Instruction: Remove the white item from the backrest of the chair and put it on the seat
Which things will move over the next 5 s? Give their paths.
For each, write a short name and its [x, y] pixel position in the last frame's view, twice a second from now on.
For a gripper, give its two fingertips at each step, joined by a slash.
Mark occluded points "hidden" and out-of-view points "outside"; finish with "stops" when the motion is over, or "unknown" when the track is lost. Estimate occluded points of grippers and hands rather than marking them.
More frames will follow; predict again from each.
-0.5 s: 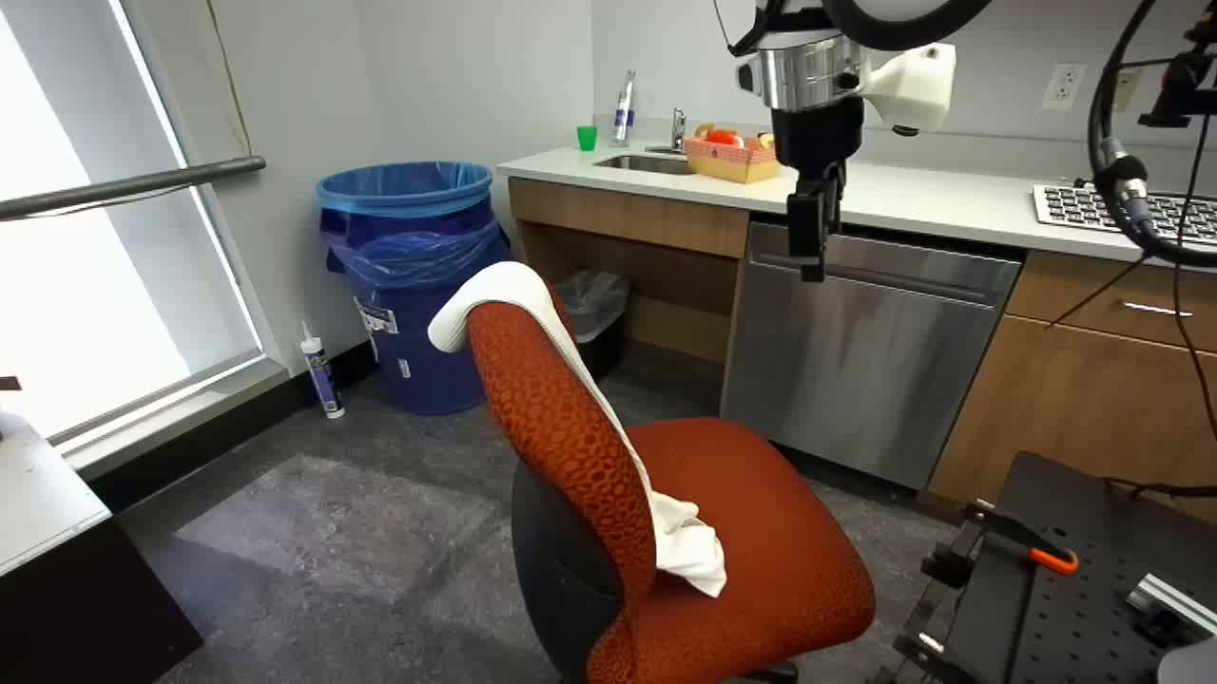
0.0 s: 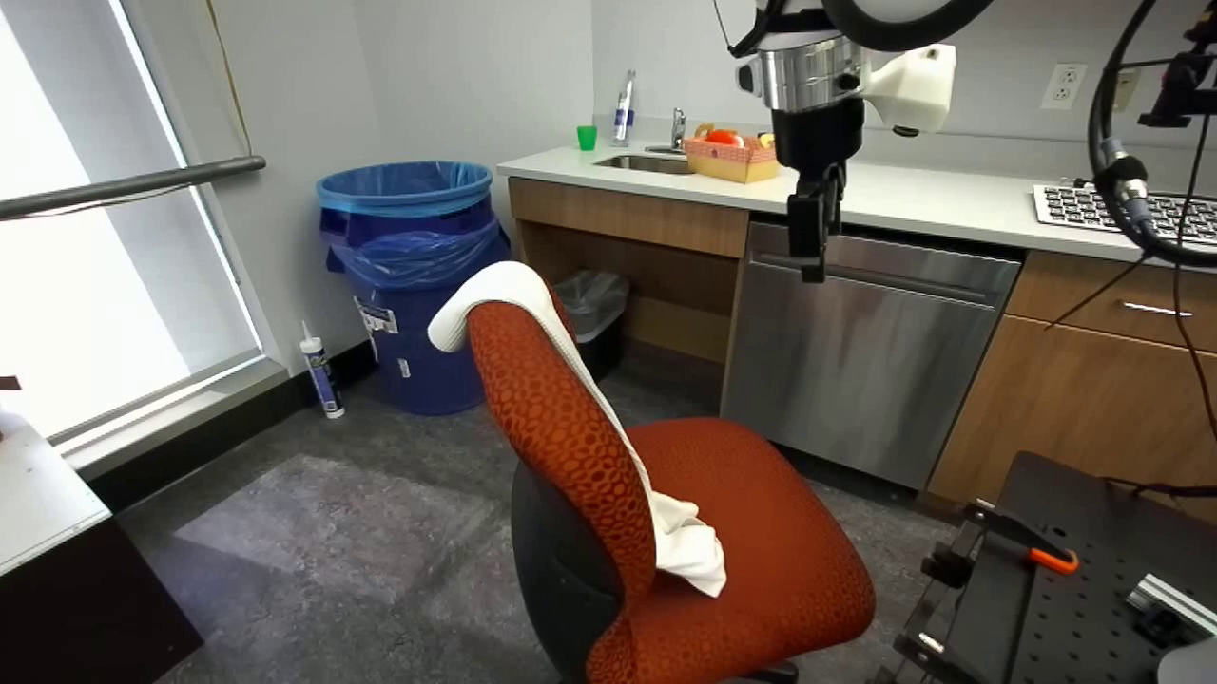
white cloth: [599, 405] [599, 405] [599, 405] [599, 405] [599, 405] [599, 405] [602, 411] [603, 425] stops
gripper: [829, 231]/[814, 275] [828, 230]/[812, 275] [774, 228]/[753, 270] [707, 241]/[682, 280] [645, 258]/[615, 289] [594, 292]/[564, 317] [577, 312]/[553, 332] [580, 331]/[576, 335] [610, 341]/[610, 341] [675, 401]/[675, 401] [652, 336]/[642, 355]

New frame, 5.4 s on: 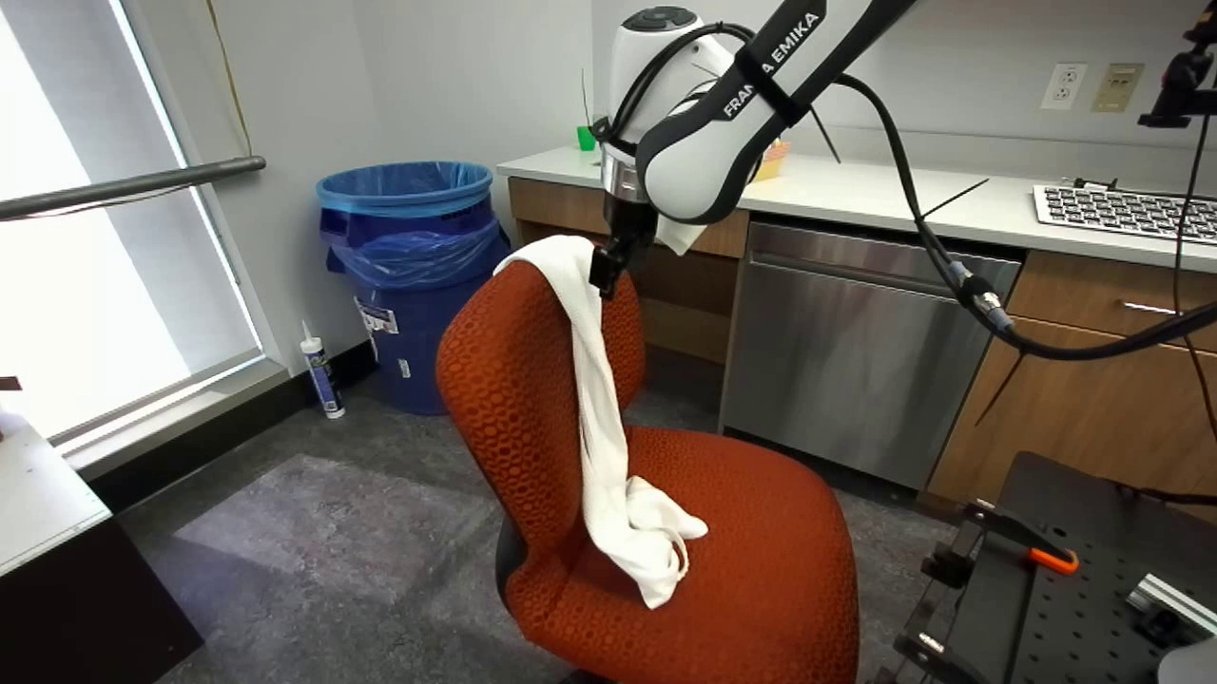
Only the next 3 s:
white cloth: [607, 431] [607, 431] [607, 431] [607, 429] [609, 428] [614, 437] [633, 486]
gripper: [638, 261]/[608, 295] [627, 228]/[592, 260] [614, 258]/[574, 282] [601, 279]/[582, 291] [597, 291]/[597, 291] [611, 300]/[611, 300] [651, 405]/[651, 405]

